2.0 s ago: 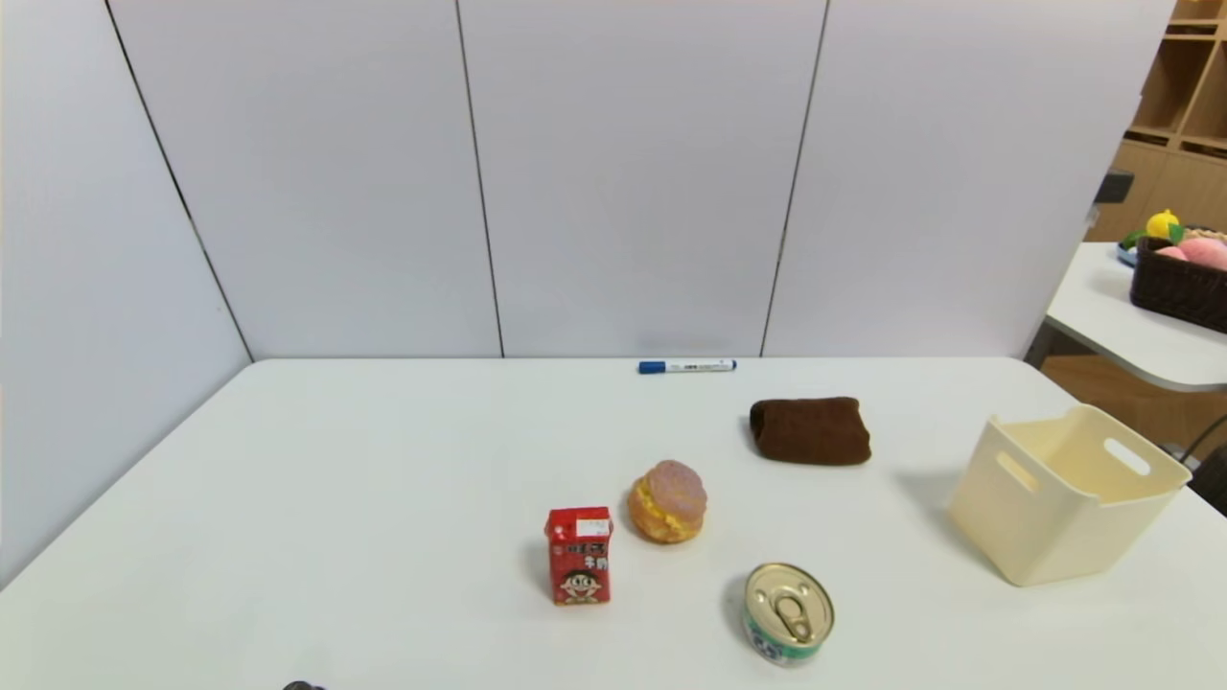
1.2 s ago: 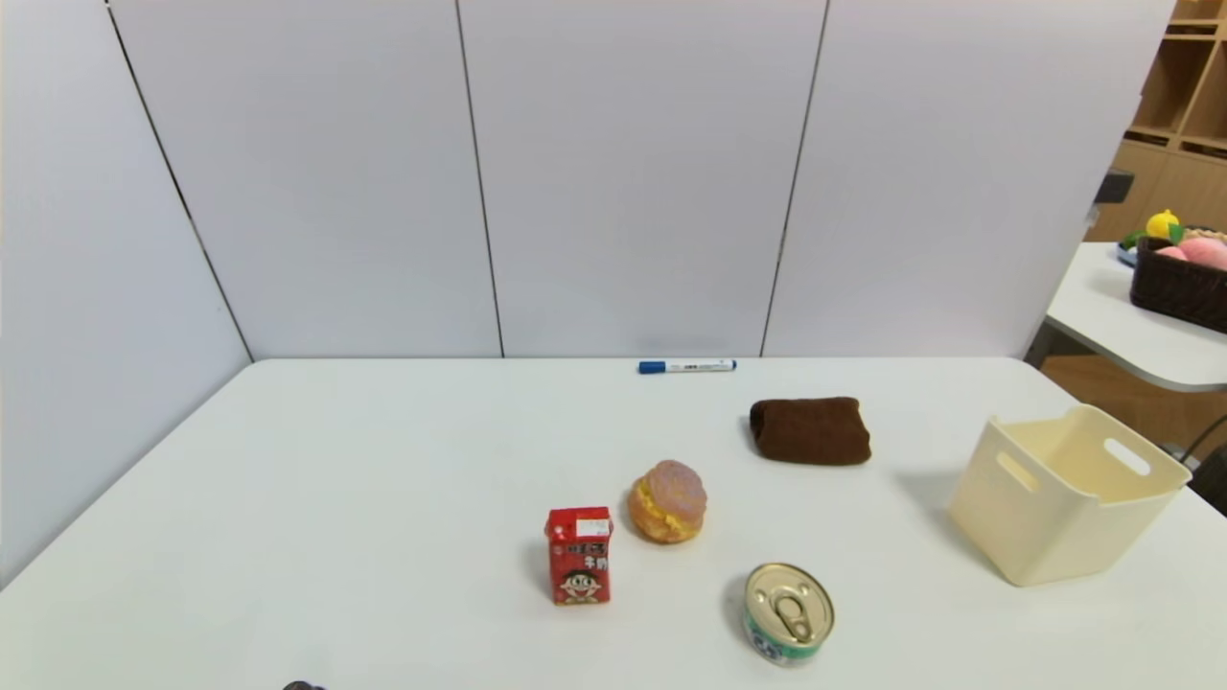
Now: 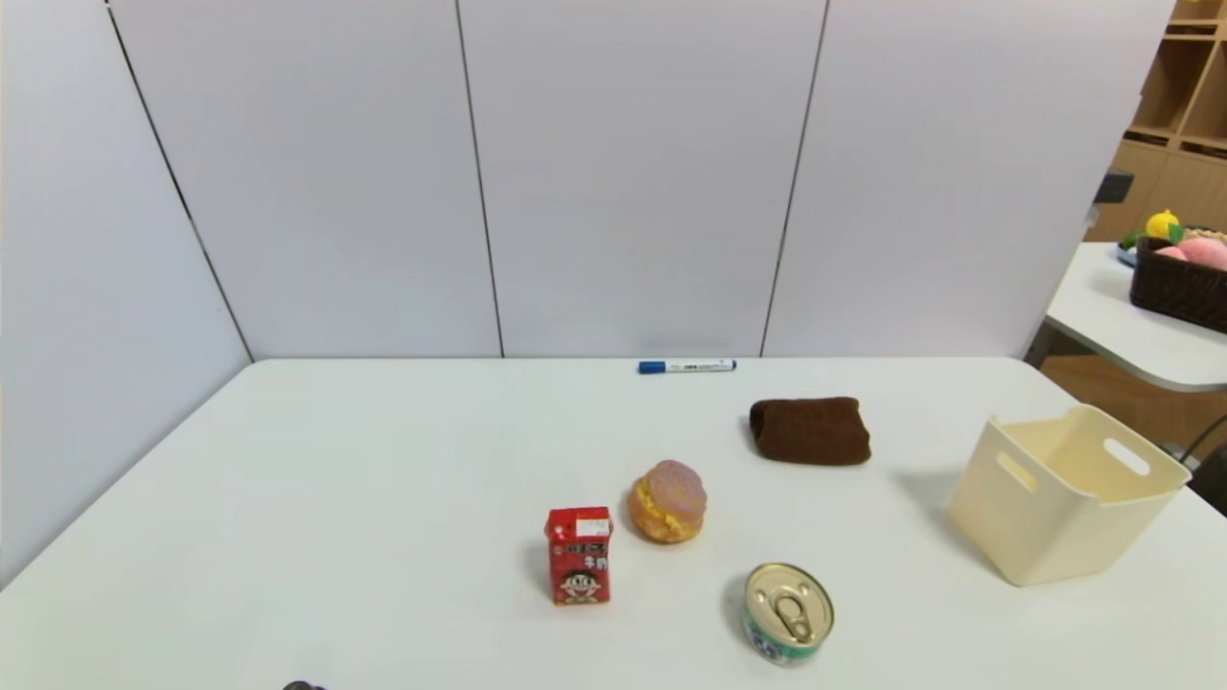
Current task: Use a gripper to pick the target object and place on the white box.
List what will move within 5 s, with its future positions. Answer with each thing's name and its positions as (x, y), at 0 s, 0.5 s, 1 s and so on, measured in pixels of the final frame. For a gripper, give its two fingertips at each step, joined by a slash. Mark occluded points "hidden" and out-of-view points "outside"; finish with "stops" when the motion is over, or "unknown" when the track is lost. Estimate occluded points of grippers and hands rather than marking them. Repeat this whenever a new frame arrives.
robot's right gripper: outside outside (1178, 177)/(1107, 121) (1111, 246)/(1220, 247) (1025, 267)/(1138, 262) (896, 271)/(992, 260) (837, 316)/(913, 293) (829, 340)/(871, 301) (857, 420)/(861, 364) (907, 456)/(899, 386) (926, 450)/(926, 374)

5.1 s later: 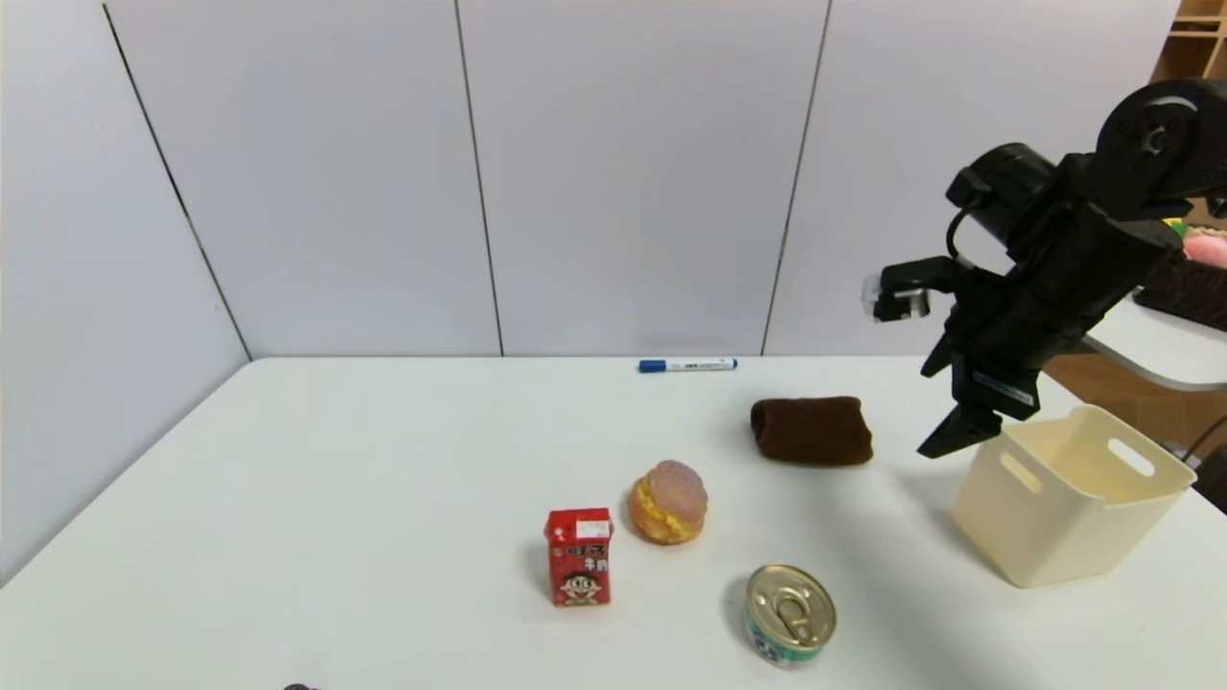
robot's right gripper: (935, 451)/(935, 374) (920, 462)/(919, 386) (841, 451)/(842, 379) (819, 454)/(822, 387) (830, 460)/(814, 389) (836, 458)/(817, 387) (822, 465)/(804, 397) (804, 446)/(792, 379) (808, 437)/(795, 369) (817, 455)/(806, 387) (810, 459)/(806, 395)

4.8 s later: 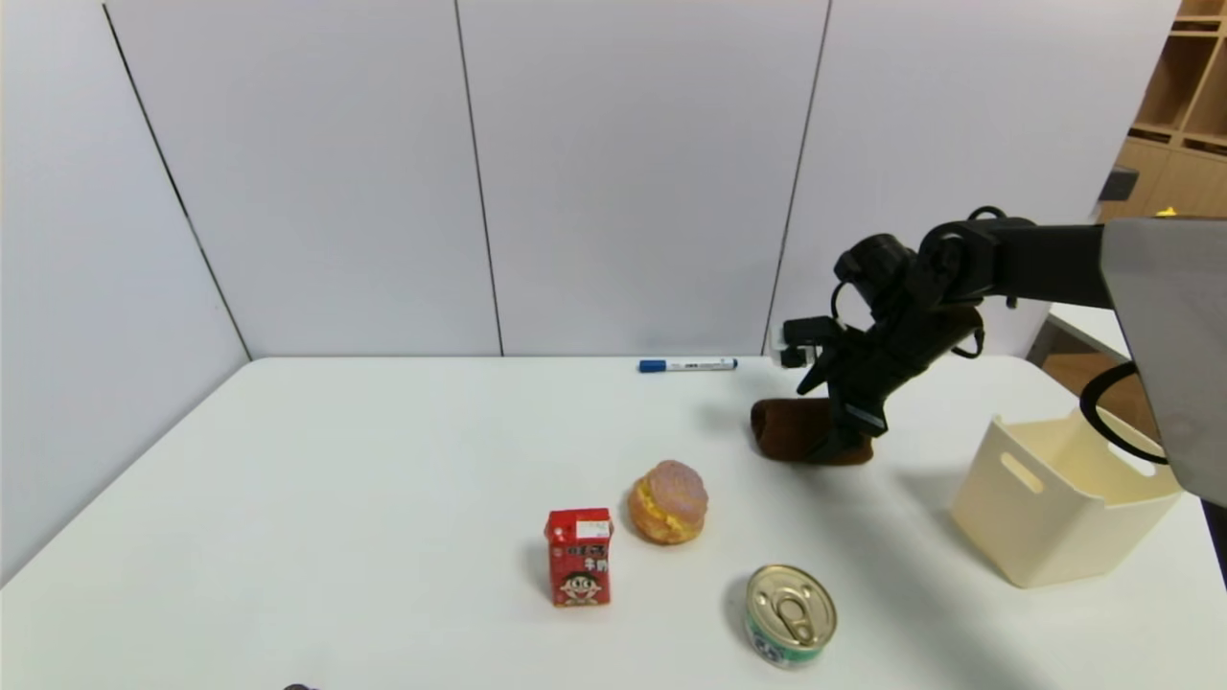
rolled brown towel: (809, 429) (810, 431) (810, 433) (811, 435) (810, 436) (807, 439) (806, 438) (806, 437) (811, 430) (829, 389) (847, 349)
robot's right gripper: (812, 458)/(805, 392) (808, 460)/(808, 397) (812, 471)/(812, 408) (817, 483)/(811, 420) (812, 484)/(807, 421) (812, 483)/(807, 420) (810, 471)/(807, 428) (807, 448)/(806, 430) (810, 444)/(810, 426) (811, 405)/(812, 386) (846, 353)/(851, 335)

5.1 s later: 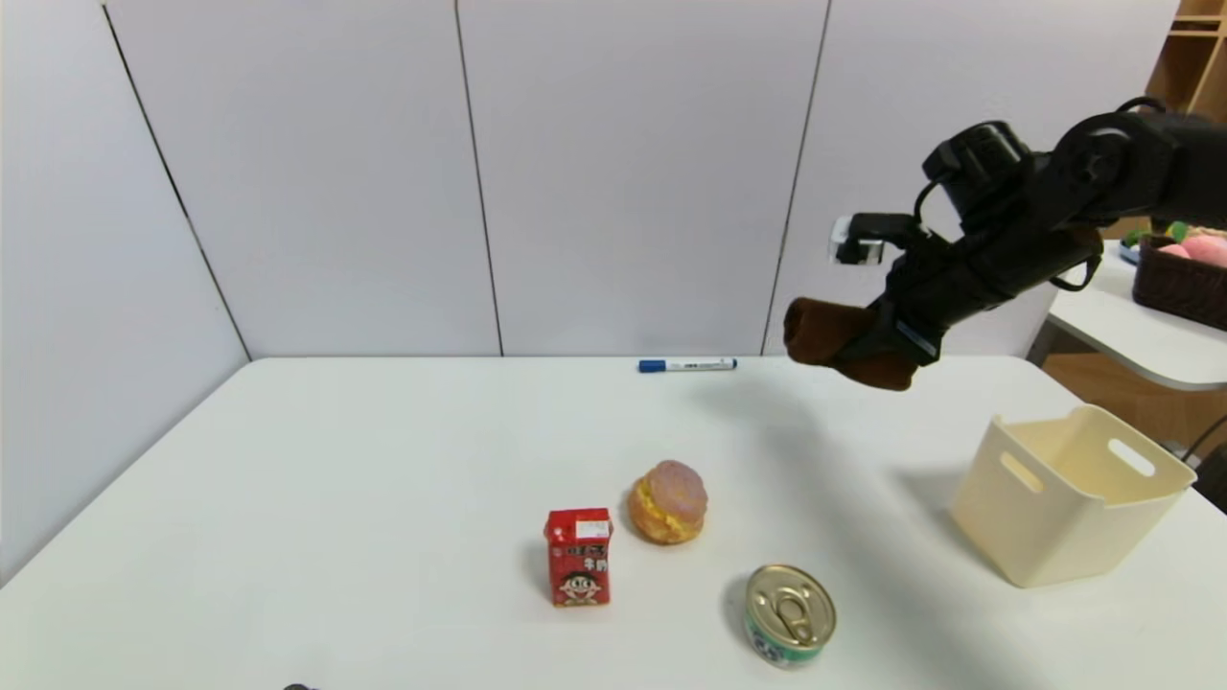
rolled brown towel: (849, 343) (962, 277) (1047, 263) (1130, 276) (1194, 291) (1210, 305) (1175, 341) (1139, 372) (1108, 385) (1098, 400) (1100, 416)
robot's right gripper: (856, 343)/(861, 324) (960, 283)/(971, 263) (1049, 268)/(1070, 251) (1139, 278)/(1168, 264) (1207, 303)/outside (1220, 285)/outside (1175, 352)/(1215, 350) (1120, 377)/(1161, 374) (1089, 388)/(1128, 385) (1081, 401)/(1119, 398) (1093, 422)/(1145, 416)

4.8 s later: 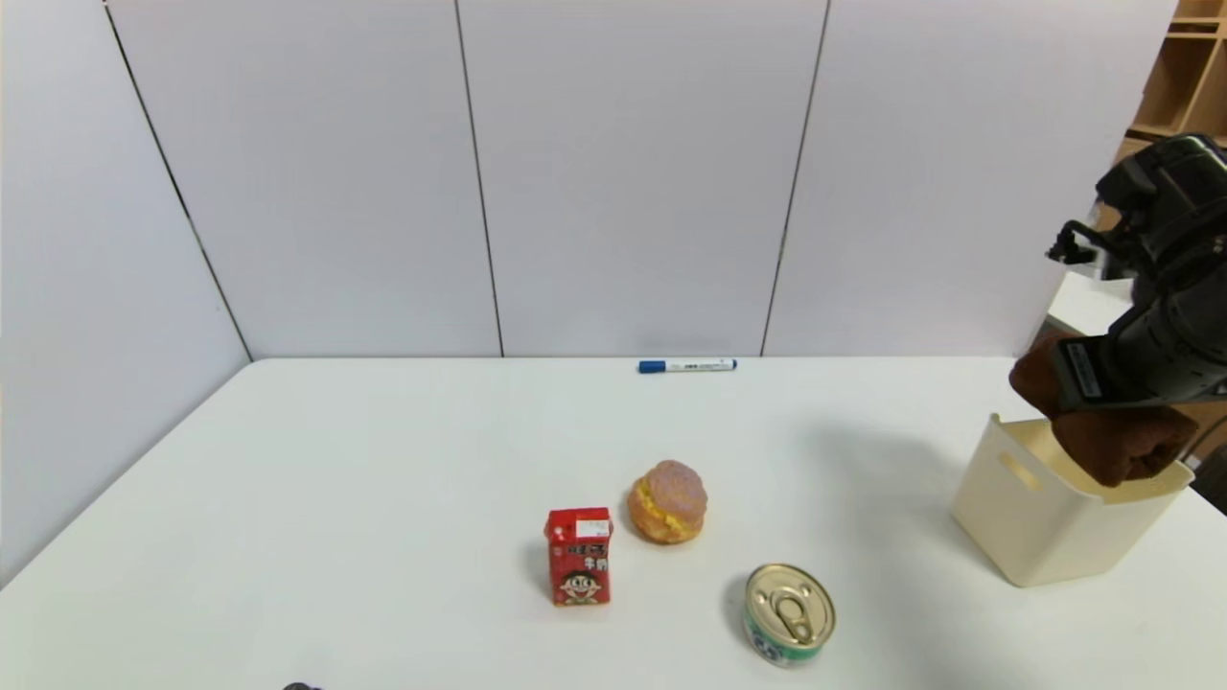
rolled brown towel: (1100, 408) (1100, 428) stops
robot's right gripper: (1092, 412)/(1131, 409) (1074, 416)/(1162, 407) (1051, 396)/(1167, 385) (1059, 365)/(1189, 353) (1140, 354)/outside outside outside stops

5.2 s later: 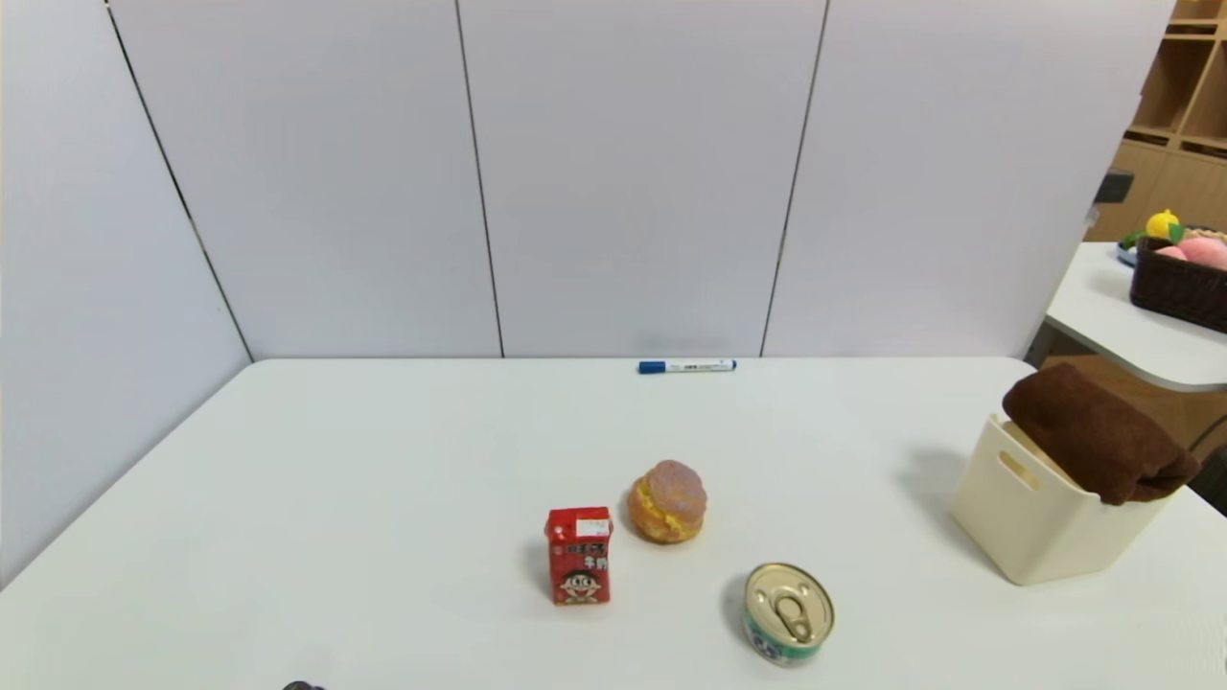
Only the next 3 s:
robot's right gripper: (1047, 566)/outside outside outside outside stops

